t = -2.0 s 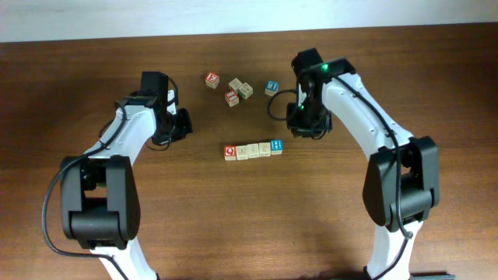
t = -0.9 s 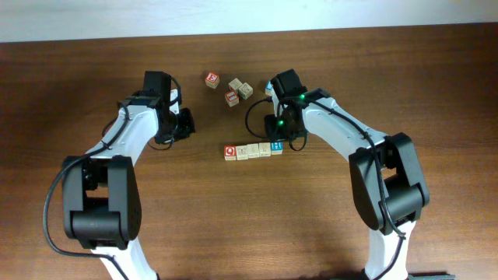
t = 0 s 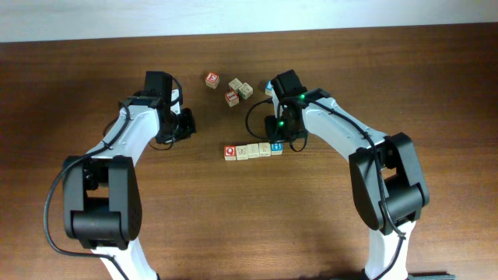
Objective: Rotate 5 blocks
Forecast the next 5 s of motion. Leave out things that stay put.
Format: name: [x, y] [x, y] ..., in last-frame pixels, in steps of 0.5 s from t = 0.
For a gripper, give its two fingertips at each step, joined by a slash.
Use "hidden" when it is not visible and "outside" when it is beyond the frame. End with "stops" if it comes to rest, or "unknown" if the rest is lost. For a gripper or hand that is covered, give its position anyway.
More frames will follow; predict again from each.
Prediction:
robot's left gripper: [188, 132]/[190, 132] [188, 132]/[190, 132] [189, 132]/[191, 132] [191, 122]/[191, 122] [216, 140]/[216, 140] [219, 152]/[219, 152] [220, 154]/[220, 154] [223, 154]/[223, 154] [224, 154]/[224, 154] [224, 153]/[224, 153] [224, 149]/[224, 149]
robot's right gripper: [274, 137]/[274, 137] [273, 137]/[273, 137] [273, 138]/[273, 138] [315, 91]/[315, 91] [299, 142]/[299, 142] [288, 145]/[289, 145] [288, 145]/[289, 145] [289, 145]/[289, 145] [292, 145]/[293, 145] [288, 144]/[289, 144] [288, 147]/[288, 147]

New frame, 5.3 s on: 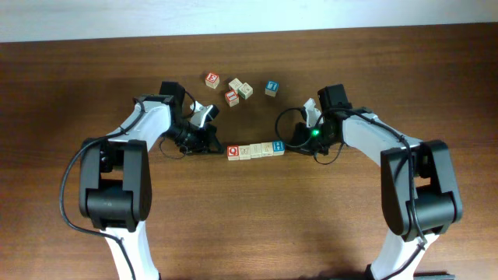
red Q block: [233, 153] [235, 153] [235, 153] [234, 153] [232, 153] [227, 152] [223, 151] [221, 151] [218, 151] stops
plain wooden block: [245, 152] [246, 152] [246, 152] [245, 152] [243, 152] [238, 152] [233, 151] [232, 151] [230, 151] stops
plain wooden block: [256, 151] [257, 151] [257, 151] [256, 151] [254, 150] [249, 150] [245, 149] [244, 150] [241, 151] stops
plain wooden block: [267, 149] [268, 149] [268, 149] [268, 149] [265, 149] [260, 149] [256, 149] [255, 150] [253, 150] stops
blue H block: [279, 148] [279, 148] [279, 148] [278, 148] [277, 147] [272, 148] [268, 149] [267, 149] [265, 149] stops
robot's left gripper: [224, 150]/[224, 150] [228, 151]/[228, 151] [227, 150]/[227, 150] [227, 153]/[227, 153] [226, 152]/[226, 152] [221, 152]/[221, 152] [218, 150]/[218, 150] [204, 146]/[204, 146] [197, 144]/[197, 144] stops
robot's right gripper: [288, 148]/[288, 148] [288, 147]/[288, 147] [287, 147]/[287, 147] [286, 147]/[287, 147] [284, 146]/[284, 146] [278, 147]/[278, 147] [275, 148]/[275, 148] [276, 150]/[276, 150] [276, 143]/[276, 143] [264, 133]/[265, 133] [261, 133]/[262, 133]

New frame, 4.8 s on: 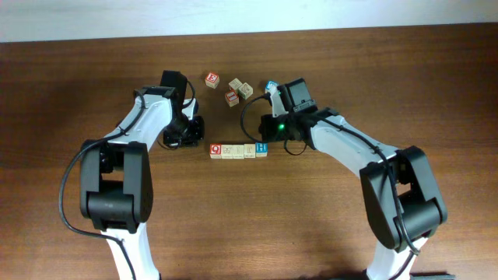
red Q block: [216, 151] [216, 151] [216, 151] [216, 151] [216, 151] [216, 151] [216, 151] [217, 152] [214, 151] [209, 151] [203, 151]
plain wooden block: [227, 152] [227, 152] [227, 152] [227, 152] [227, 152] [227, 152] [227, 152] [228, 152] [225, 152] [221, 150] [212, 149]
plain wooden block: [238, 152] [238, 152] [238, 152] [238, 152] [238, 152] [238, 152] [239, 152] [240, 152] [236, 151] [232, 149] [222, 148]
plain wooden block: [250, 151] [250, 151] [250, 151] [250, 151] [250, 151] [250, 151] [250, 151] [251, 151] [247, 151] [243, 148] [232, 145]
blue H block: [261, 150] [261, 150] [261, 150] [261, 150] [261, 150] [261, 150] [262, 150] [262, 151] [259, 150] [254, 147] [242, 143]
robot's left gripper: [197, 143]/[197, 143] [197, 143]/[197, 143] [197, 143]/[197, 143] [192, 136]/[192, 136] [207, 144]/[207, 144] [210, 149]/[210, 149] [210, 149]/[210, 149] [211, 149]/[211, 149] [209, 149]/[209, 149] [206, 149]/[206, 149] [200, 150]/[200, 150]
robot's right gripper: [260, 130]/[261, 130] [259, 139]/[259, 139] [258, 140]/[259, 140] [280, 120]/[281, 121] [276, 143]/[276, 143] [277, 144]/[277, 144] [274, 148]/[274, 148] [270, 152]/[270, 152] [266, 152]/[266, 152] [262, 148]/[262, 148] [249, 143]/[249, 143]

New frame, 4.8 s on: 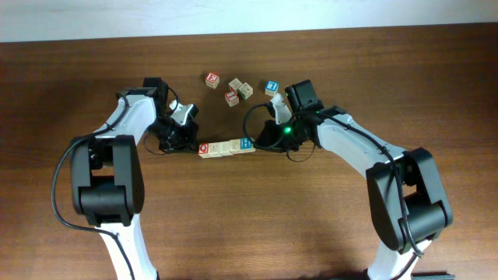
plain wooden block: [225, 149] [218, 146] [214, 145] [211, 143] [207, 146] stops
plain wooden block: [235, 146] [227, 143] [221, 141] [217, 140] [209, 142] [205, 141] stops
blue H block: [247, 145] [236, 141] [229, 138] [224, 136] [212, 137] [205, 136] stops
robot's left gripper: [202, 150]/[202, 150] [198, 151]/[198, 151] [197, 151]/[197, 151] [196, 151]/[196, 151] [197, 151]/[197, 151] [201, 153]/[201, 153] [191, 152]/[191, 152] [185, 150]/[185, 150] [185, 150]/[185, 150] [185, 150]/[185, 150] [99, 100]/[133, 89]
robot's right gripper: [254, 146]/[254, 146] [242, 140]/[243, 140] [236, 139]/[237, 139] [232, 137]/[232, 137] [213, 142]/[213, 142] [207, 137]/[207, 137] [207, 137]/[207, 137] [205, 134]/[205, 134] [204, 134]/[204, 134] [202, 130]/[202, 130] [286, 86]/[320, 85]

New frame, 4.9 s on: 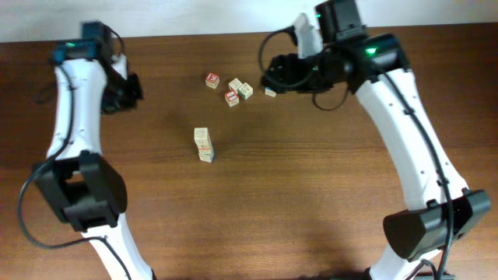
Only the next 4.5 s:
robot's left gripper: [131, 108]/[138, 106] [92, 102]/[132, 88] [92, 102]/[132, 88] [92, 102]/[132, 88] [92, 102]/[132, 88] [92, 106]/[133, 92] [62, 83]/[113, 72] [100, 172]/[145, 166] [105, 182]/[150, 177] [105, 182]/[150, 177]
robot's right gripper: [265, 83]/[290, 83] [326, 88]/[375, 83] [335, 49]/[386, 30] [343, 162]/[387, 149] [335, 174]/[375, 162] stops

